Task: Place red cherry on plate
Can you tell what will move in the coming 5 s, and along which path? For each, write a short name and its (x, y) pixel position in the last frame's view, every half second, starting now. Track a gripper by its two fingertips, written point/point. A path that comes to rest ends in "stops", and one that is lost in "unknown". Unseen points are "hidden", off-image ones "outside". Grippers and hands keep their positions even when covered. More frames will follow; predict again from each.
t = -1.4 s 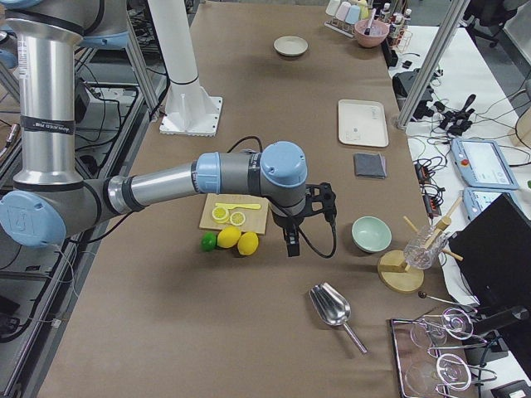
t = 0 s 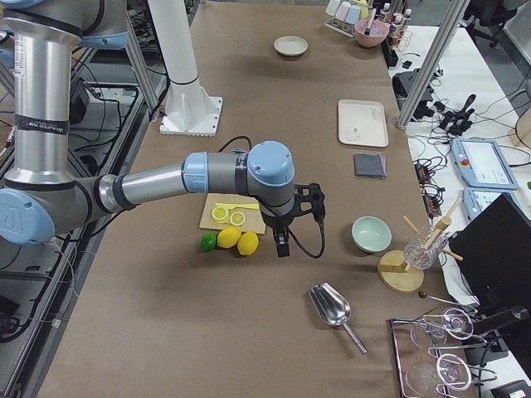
robot's left gripper: (299, 2)/(297, 6) (298, 11)/(296, 12) (295, 21)/(292, 22) (295, 27)/(292, 28) (294, 31)/(291, 33) (294, 34)/(290, 36) (292, 38)/(289, 40) (291, 39)/(288, 41) (290, 44)/(288, 45) (288, 49)/(287, 50) (286, 50)/(286, 50)
robot's right gripper: (279, 221)/(284, 251) (279, 220)/(284, 251) (277, 221)/(280, 252) (272, 221)/(276, 251) (271, 222)/(275, 252) (269, 221)/(273, 251) stops

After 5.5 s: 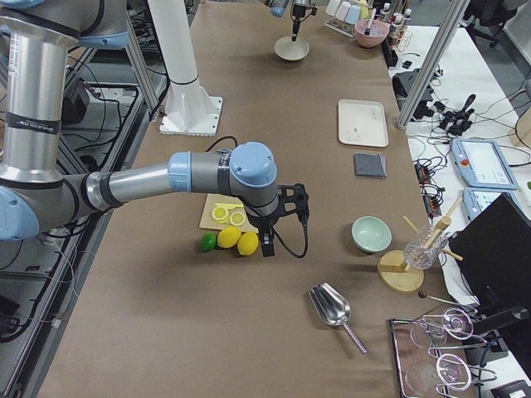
round cream plate: (291, 48) (303, 45) (314, 42) (304, 55) (286, 75) (268, 96) (269, 104) (281, 105) (281, 108) (282, 111) (282, 113)
robot's left gripper: (289, 47)/(288, 47) (301, 38)/(301, 38) (312, 33)/(312, 33) (297, 55)/(297, 55) (279, 76)/(278, 76) (262, 89)/(262, 90) (269, 93)/(269, 94) (279, 99)/(279, 99) (279, 106)/(279, 107) (285, 96)/(284, 99) (297, 77)/(298, 79)
robot's right gripper: (266, 221)/(270, 251) (267, 220)/(271, 250) (269, 217)/(272, 247) (273, 214)/(277, 244) (275, 211)/(280, 240) (275, 217)/(278, 247) (272, 220)/(275, 250) (267, 224)/(269, 255) (262, 223)/(264, 254) (256, 219)/(257, 250) (253, 222)/(253, 253)

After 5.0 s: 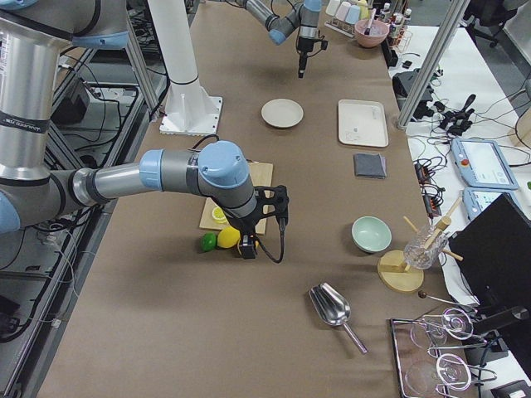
robot's left gripper: (296, 78)/(297, 80) (303, 54)/(304, 57) (299, 35)/(299, 37) (295, 27)/(295, 28) (293, 17)/(294, 16) (295, 7)/(298, 7) (298, 2)/(298, 4) outside/(294, 1) stops
robot's right gripper: (254, 222)/(254, 253) (248, 228)/(246, 259) (243, 237)/(241, 268) (242, 238)/(239, 269) (243, 237)/(241, 269) (243, 236)/(241, 267) (241, 237)/(239, 269) (246, 231)/(247, 260) (254, 181)/(254, 204) (253, 142)/(253, 159) (248, 141)/(248, 156)

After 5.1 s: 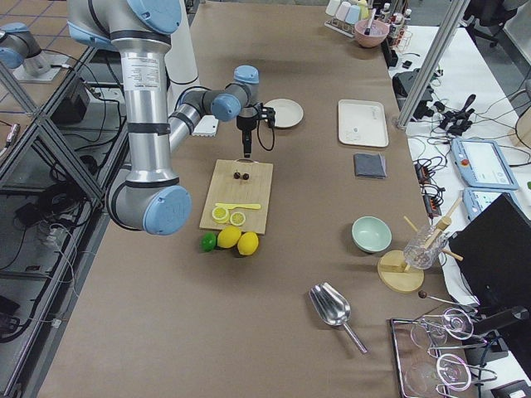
pair of dark red cherries: (241, 176) (241, 176) (241, 176) (241, 176) (241, 176) (244, 161) (247, 141) (250, 121) (260, 103) (271, 86) (276, 84)
robot's right gripper: (246, 143)/(247, 158) (246, 160)/(248, 175) (245, 167)/(247, 180) (244, 170)/(245, 178) (244, 174)/(244, 178) (244, 172)/(244, 175) (246, 154)/(246, 157) (253, 120)/(253, 123) (263, 99)/(264, 101) (277, 82)/(277, 84) (279, 80)/(279, 82)

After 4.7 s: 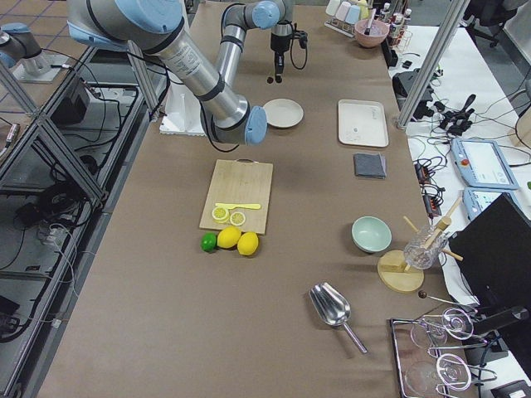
pair of dark red cherries: (275, 80) (277, 87) (279, 94) (279, 101) (280, 108) (280, 114) stops
robot's right gripper: (277, 79)/(277, 82) (280, 84)/(281, 86) (282, 98)/(282, 100) (282, 108)/(283, 110) (283, 107)/(284, 113) (279, 92)/(282, 103) (282, 102)/(285, 114) (305, 144)/(306, 159) (314, 184)/(316, 203) (311, 205)/(317, 229) (290, 223)/(296, 250)

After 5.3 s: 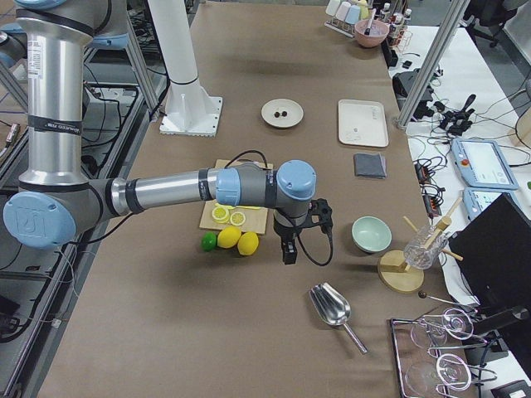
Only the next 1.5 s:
robot's right gripper: (282, 231)/(287, 259) (282, 226)/(285, 255) (282, 232)/(284, 262) (287, 241)/(289, 272)

